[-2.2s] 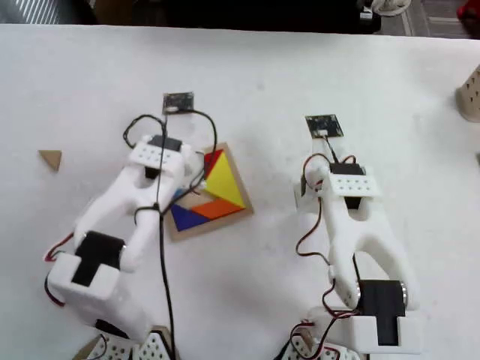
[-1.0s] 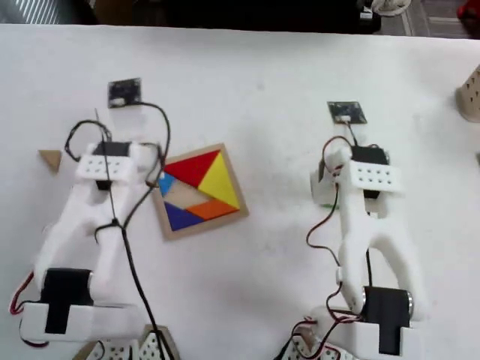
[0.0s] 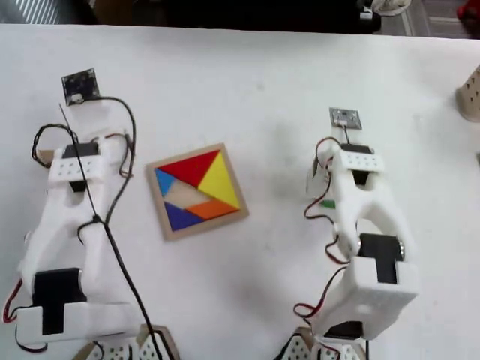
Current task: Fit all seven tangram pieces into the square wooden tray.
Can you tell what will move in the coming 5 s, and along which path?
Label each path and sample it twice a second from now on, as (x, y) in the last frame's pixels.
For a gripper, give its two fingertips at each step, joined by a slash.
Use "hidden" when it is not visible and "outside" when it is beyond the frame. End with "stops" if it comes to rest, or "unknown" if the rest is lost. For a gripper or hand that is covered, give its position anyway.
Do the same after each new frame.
green square piece: (331, 199) (320, 196) (272, 184) hidden hidden (188, 184) (183, 191) (180, 195) stops
left gripper: (103, 158)/(115, 155) (95, 159)/(107, 156) (77, 157)/(90, 152) (70, 153)/(83, 147) (69, 151)/(82, 146) (69, 151)/(82, 146) (69, 151)/(82, 146) (69, 151)/(82, 146) (69, 151)/(82, 146) (68, 151)/(88, 143) (34, 160)/(66, 142)
right gripper: (311, 191)/(340, 195) (306, 193)/(331, 195) (238, 188)/(261, 180) (174, 197)/(195, 185) (181, 192)/(200, 181) (196, 180)/(208, 174) (188, 186)/(199, 180) (195, 194)/(205, 187) (187, 203)/(198, 197) (208, 184)/(218, 178) (226, 173)/(236, 168)

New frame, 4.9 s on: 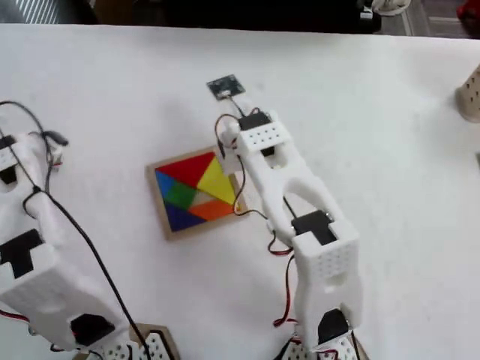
small tan triangle piece: (52, 158) (52, 158) (52, 160) (61, 160) (71, 160) (95, 148) (159, 177) (191, 192) (198, 196) stops
left gripper: (35, 160)/(67, 142) (33, 160)/(63, 141) (43, 166)/(62, 156) (52, 169)/(72, 162) (61, 171)/(82, 167) (84, 157)/(106, 155) (149, 179)/(171, 183) (181, 190)/(207, 195) (159, 177)/(190, 178) (112, 152)/(143, 148) (101, 149)/(131, 139)
right gripper: (227, 173)/(237, 168) (222, 173)/(233, 169) (222, 173)/(233, 169) (222, 173)/(233, 169) (222, 173)/(233, 169) (229, 170)/(239, 166) (240, 164)/(250, 160) (244, 161)/(255, 158) (237, 166)/(248, 162) (219, 183)/(229, 177) (200, 194)/(210, 187)

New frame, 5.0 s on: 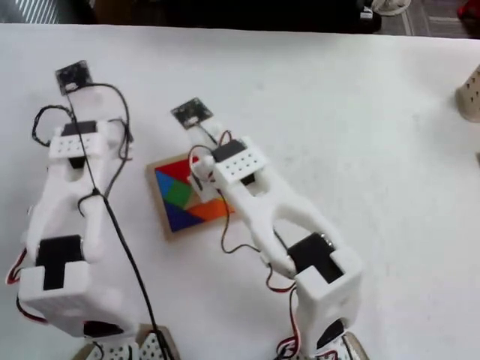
left gripper: (102, 148)/(132, 139) (92, 149)/(122, 138) (79, 150)/(108, 137) (63, 152)/(87, 135) (59, 152)/(82, 134) (59, 152)/(82, 134) (59, 152)/(82, 134) (59, 152)/(82, 134) (62, 145)/(83, 129) (73, 145)/(96, 133) (75, 148)/(98, 135)
right gripper: (201, 194)/(211, 187) (192, 192)/(201, 185) (179, 199)/(188, 191) (160, 223)/(167, 214) (167, 223)/(175, 214) (181, 214)/(189, 206) (179, 203)/(187, 195) (175, 214)/(183, 205) (192, 193)/(201, 186) (203, 207)/(212, 199) (192, 211)/(201, 203)

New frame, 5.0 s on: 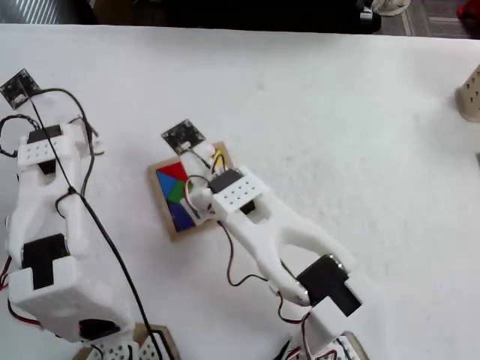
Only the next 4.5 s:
left gripper: (75, 148)/(98, 135) (75, 148)/(98, 135) (75, 148)/(98, 135) (75, 148)/(98, 135) (81, 148)/(105, 137) (102, 152)/(128, 148) (120, 177)/(145, 178) (131, 213)/(152, 218) (132, 239)/(153, 245) (131, 248)/(152, 254)
right gripper: (191, 211)/(200, 203) (187, 199)/(197, 191) (196, 200)/(205, 193) (203, 202)/(212, 194) (212, 197)/(221, 190) (263, 195)/(277, 190) (299, 211)/(315, 208) (307, 238)/(322, 235) (313, 252)/(327, 250) (315, 256)/(329, 255)

